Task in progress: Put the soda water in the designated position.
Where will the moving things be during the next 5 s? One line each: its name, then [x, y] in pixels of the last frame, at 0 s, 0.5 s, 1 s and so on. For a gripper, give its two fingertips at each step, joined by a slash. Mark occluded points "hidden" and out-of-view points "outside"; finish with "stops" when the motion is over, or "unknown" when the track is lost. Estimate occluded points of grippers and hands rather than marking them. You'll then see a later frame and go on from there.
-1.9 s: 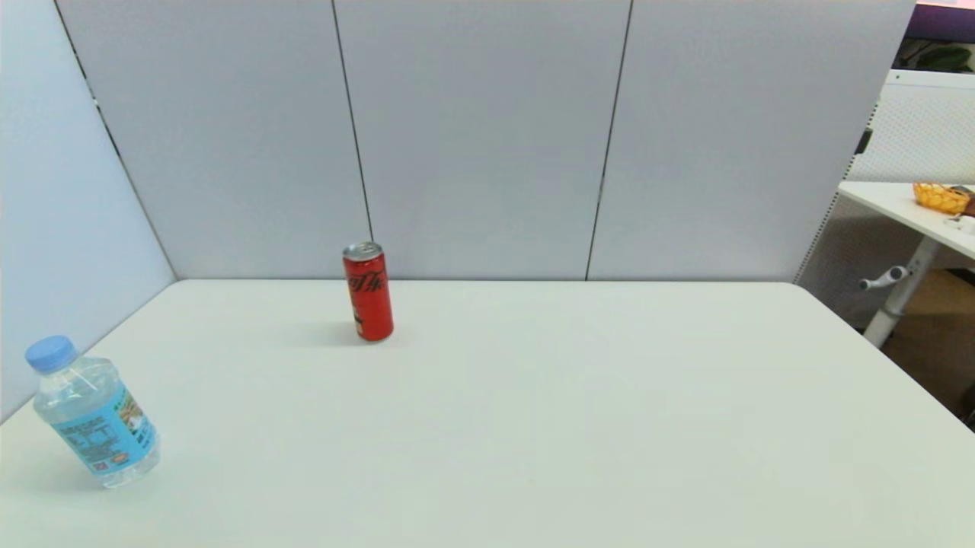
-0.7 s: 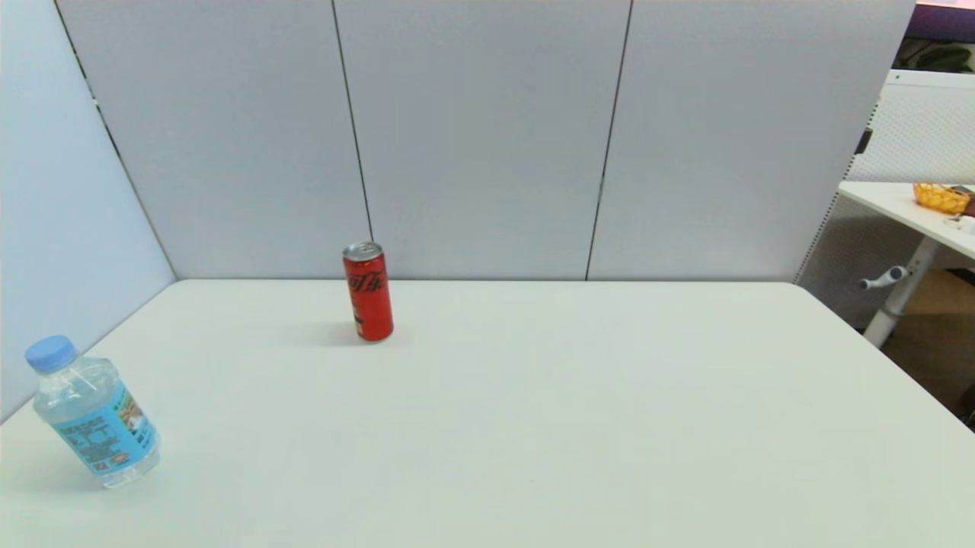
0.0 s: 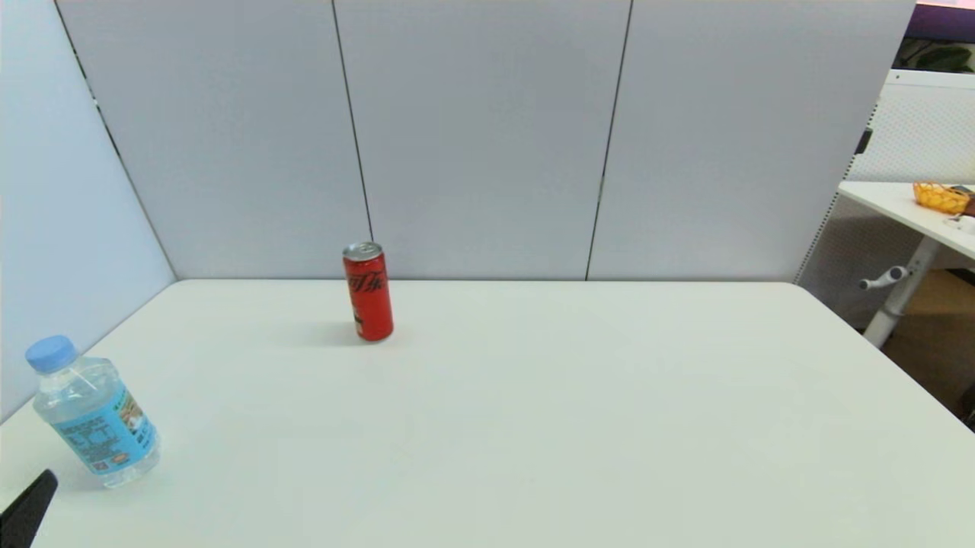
clear water bottle with blue cap and label: [96, 416] [96, 416] [96, 416] [96, 416] [96, 416] [96, 416] [105, 409] [117, 400] [133, 364] [222, 320] [320, 293]
robot's left gripper: outside outside/[87, 413] outside/[123, 412] outside/[130, 401] [14, 418]/[146, 384] [26, 406]/[153, 374] [38, 395]/[157, 367] [67, 387]/[138, 371] [81, 339]/[149, 329] [195, 282]/[245, 284] [324, 260]/[365, 268]

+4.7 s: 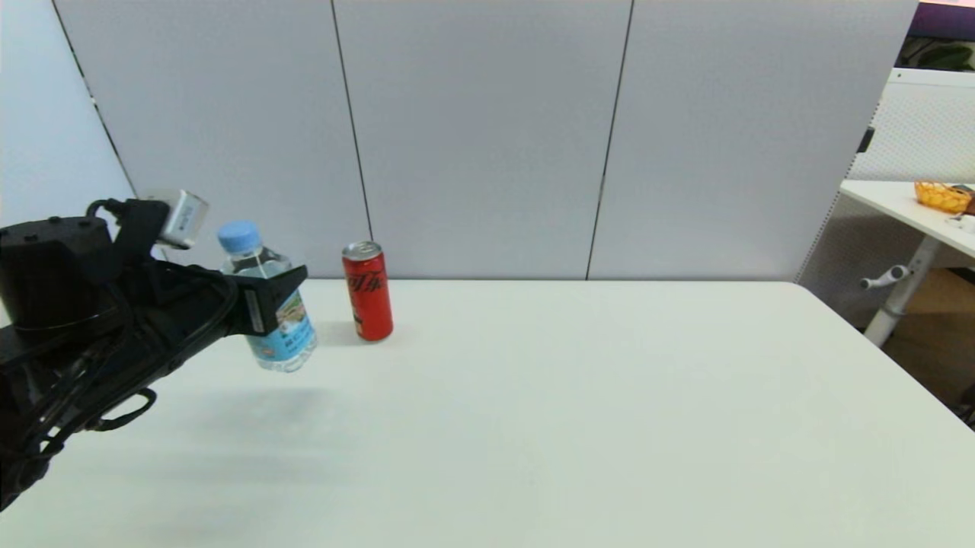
clear water bottle with blue cap and label: [268, 300] [367, 286] [426, 278] [448, 279] [453, 281] stops
robot's left gripper: [258, 270]/[303, 275] [371, 257]/[410, 267] [425, 244]/[461, 255] [445, 254]/[478, 263] [448, 250]/[480, 258] [449, 253]/[480, 262] [447, 255]/[478, 263] [446, 257]/[479, 265] [439, 255]/[485, 268] [409, 272]/[466, 291] [305, 283]/[381, 320]

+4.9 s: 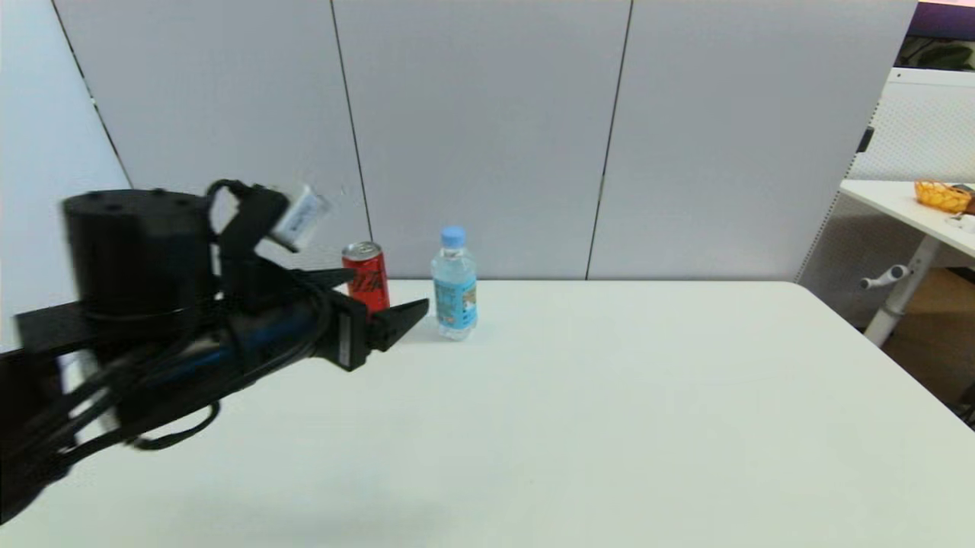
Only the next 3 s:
robot's left gripper: [349, 276]/[420, 307] [57, 351]/[161, 397] outside outside outside outside outside

